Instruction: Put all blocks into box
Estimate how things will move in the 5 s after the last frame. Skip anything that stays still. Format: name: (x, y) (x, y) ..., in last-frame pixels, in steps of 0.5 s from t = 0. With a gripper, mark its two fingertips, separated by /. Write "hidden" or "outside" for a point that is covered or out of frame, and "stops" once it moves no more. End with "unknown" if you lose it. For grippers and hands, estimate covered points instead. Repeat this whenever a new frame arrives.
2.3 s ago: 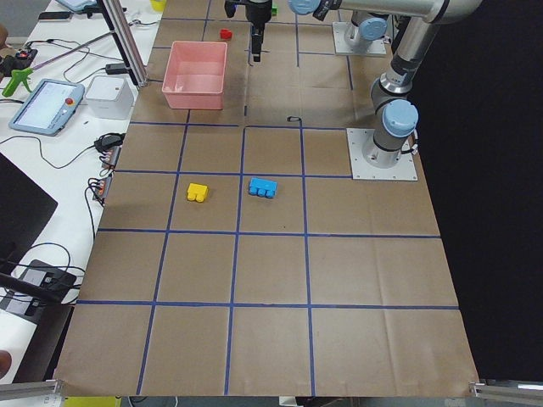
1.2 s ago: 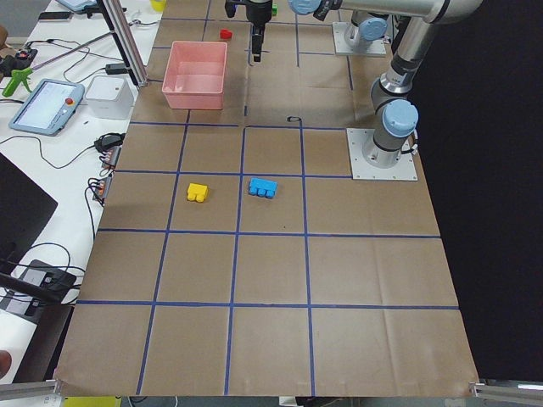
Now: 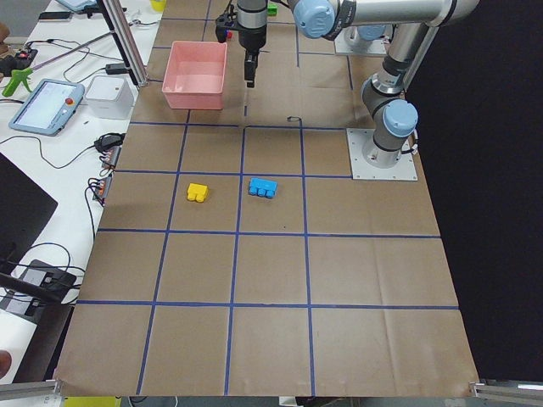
blue block: (262, 188) (262, 188) (262, 188) (262, 188) (262, 188) (262, 188) (262, 188) (262, 189) (261, 190) (244, 168) (218, 135)
robot's left gripper: (251, 89)/(254, 70) (257, 136)/(263, 114) (258, 160)/(264, 136) (248, 172)/(255, 149) (250, 184)/(256, 163) (256, 190)/(262, 170) (257, 194)/(264, 175) (258, 195)/(264, 178) (259, 196)/(263, 183) (247, 191)/(252, 178) (217, 153)/(224, 139)
robot's right gripper: outside outside outside outside outside (260, 1)/outside (266, 7)/outside (269, 12)/(268, 2) (270, 13)/(270, 4) (273, 13)/(273, 4) (275, 5)/outside

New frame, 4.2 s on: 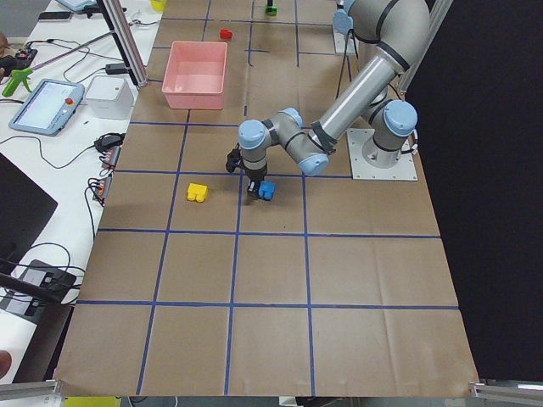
blue block: (261, 190) (235, 157) (209, 124) (189, 97) (189, 95) (189, 92) (189, 91) (189, 91) hidden hidden (189, 91)
green block: (271, 9) hidden hidden hidden hidden hidden (217, 1) hidden hidden (182, 82) (182, 82)
robot's left gripper: (257, 196)/(262, 183) (237, 183)/(243, 169) (207, 138)/(213, 124) (180, 96)/(183, 83) (183, 74)/(185, 63) (188, 83)/(189, 73) (186, 78)/(187, 62) (185, 78)/(188, 61) (194, 106)/(199, 87) (194, 158)/(202, 137) (187, 195)/(196, 173)
robot's right gripper: (270, 13)/(270, 4) (275, 13)/(275, 8) outside outside outside (223, 3)/outside (218, 8)/(215, 6) (198, 29)/(196, 25) (191, 45)/(188, 41) (202, 25)/(199, 20) (221, 0)/outside

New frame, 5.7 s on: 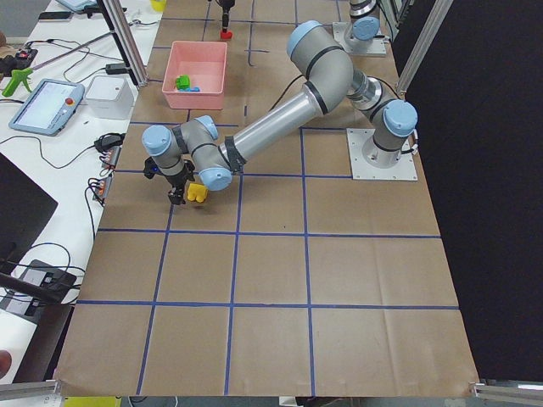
yellow block: (197, 192) (197, 192) (198, 192) (193, 183) (184, 167) (184, 141) (186, 112) (188, 83) stops
red block: (226, 34) (226, 34) (226, 34) (228, 29) (231, 19) hidden hidden hidden hidden (210, 78) (210, 78)
robot's left gripper: (184, 203)/(193, 182) (191, 201)/(199, 180) (195, 201)/(203, 183) (195, 200)/(201, 187) (182, 182)/(188, 168) (172, 137)/(179, 124) (180, 90)/(182, 78) (187, 82)/(186, 70) (190, 82)/(187, 67) (187, 82)/(185, 64) (204, 88)/(204, 70)
robot's right gripper: (225, 33)/(226, 24) (226, 38)/(227, 29) (223, 42)/(224, 33) (228, 40)/(228, 36) (231, 29)/(231, 25) (232, 6)/(233, 2) (200, 8)/(200, 6) (190, 38)/(190, 37) (198, 42)/(199, 41) (203, 35)/(205, 34) (210, 15)/(210, 10)

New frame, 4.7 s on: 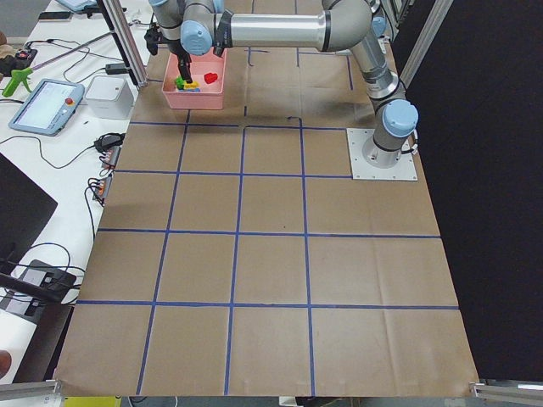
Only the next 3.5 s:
robot's left gripper: (190, 84)/(189, 65) (217, 86)/(217, 67) (237, 69)/(237, 50) (242, 63)/(243, 45) (247, 68)/(248, 50) stops
robot's right gripper: (204, 31)/(205, 30) (222, 1)/outside outside outside outside stops

